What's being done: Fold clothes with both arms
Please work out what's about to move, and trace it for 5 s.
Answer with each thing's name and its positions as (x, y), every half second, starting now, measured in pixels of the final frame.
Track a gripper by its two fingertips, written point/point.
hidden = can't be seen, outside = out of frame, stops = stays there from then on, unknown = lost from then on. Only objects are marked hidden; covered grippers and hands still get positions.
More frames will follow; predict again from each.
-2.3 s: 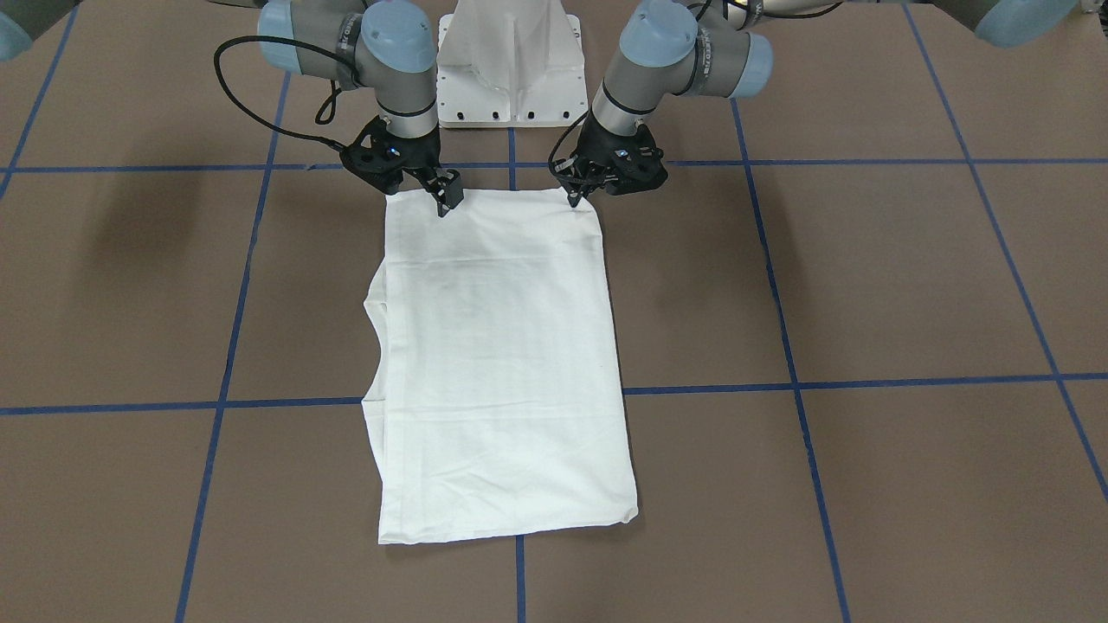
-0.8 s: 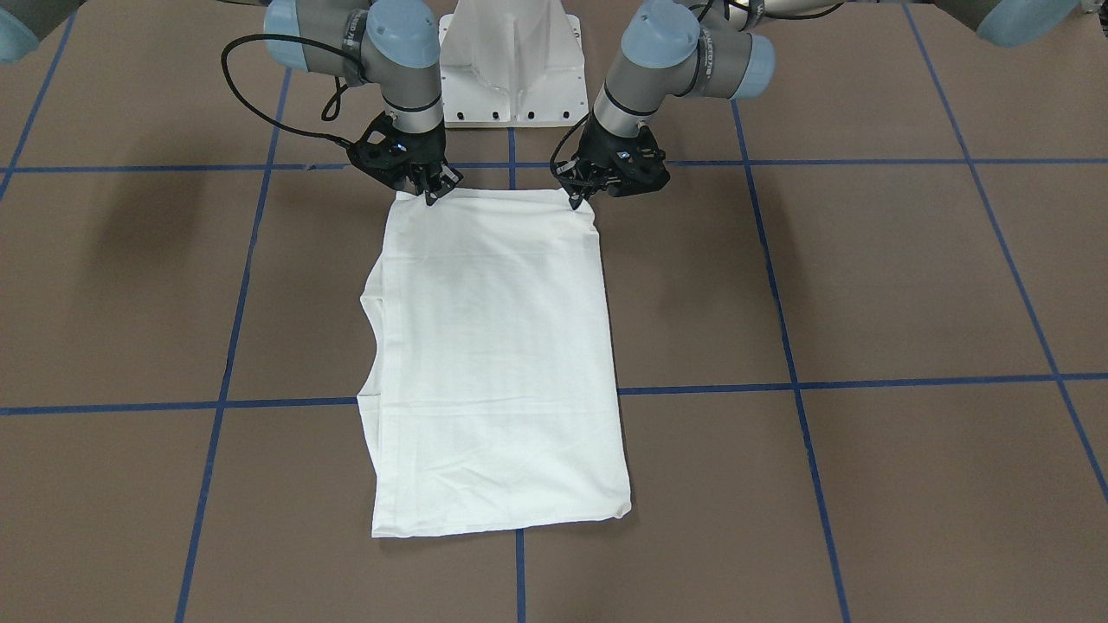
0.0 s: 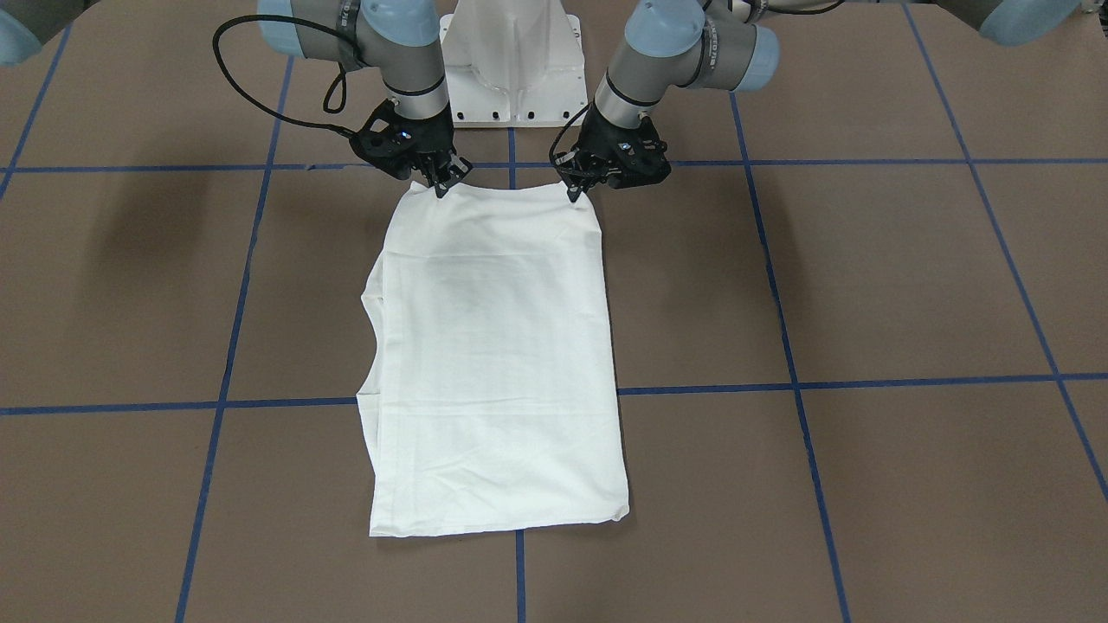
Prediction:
white shirt: (493, 360) (505, 310) (518, 261) (527, 233) (531, 264) (534, 294) (536, 311) (534, 317) stops
robot's left gripper: (574, 198)/(571, 199) (577, 155)/(574, 156) (587, 69)/(584, 70) (593, 83)/(590, 83) (611, 182)/(608, 182) (616, 261)/(614, 261) (620, 291)/(617, 292) (634, 304)/(609, 309) (673, 312)/(618, 325) (768, 322)/(709, 328) (996, 316)/(925, 313)
robot's right gripper: (442, 195)/(438, 193) (447, 159)/(444, 157) (450, 92)/(446, 90) (453, 113)/(449, 112) (451, 205)/(446, 203) (467, 270)/(462, 268) (473, 307)/(469, 304) (483, 329)/(459, 316) (487, 342)/(434, 315) (374, 377)/(311, 360) (82, 418)/outside

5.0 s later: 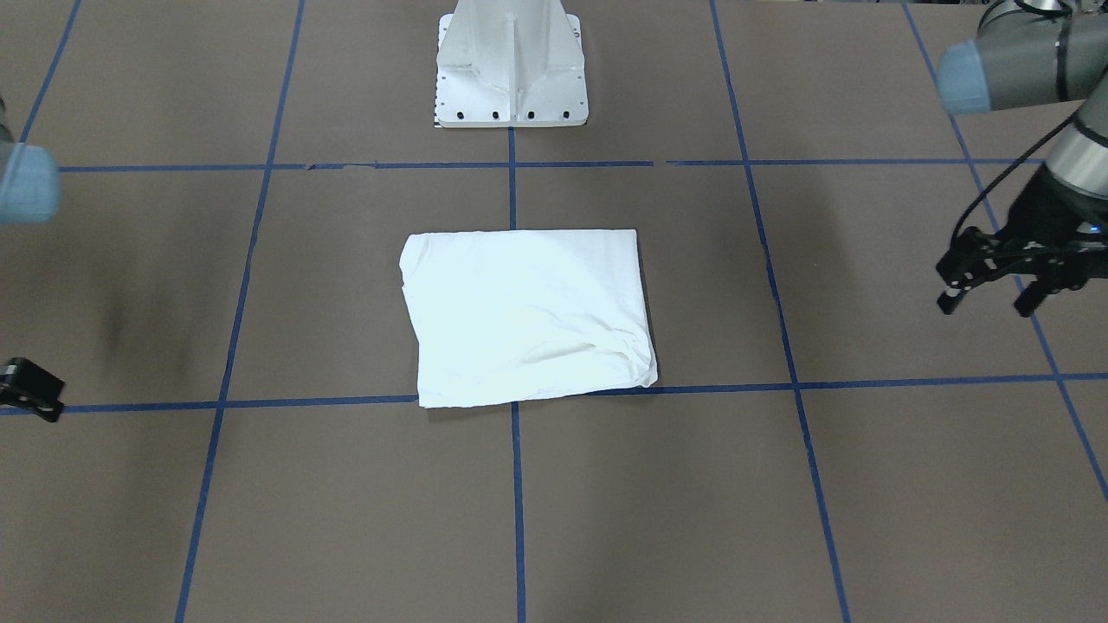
robot's left gripper: (1012, 314)/(940, 311) outside outside outside outside outside stops
robot's right gripper: (64, 415)/outside outside outside outside outside outside outside outside outside stops

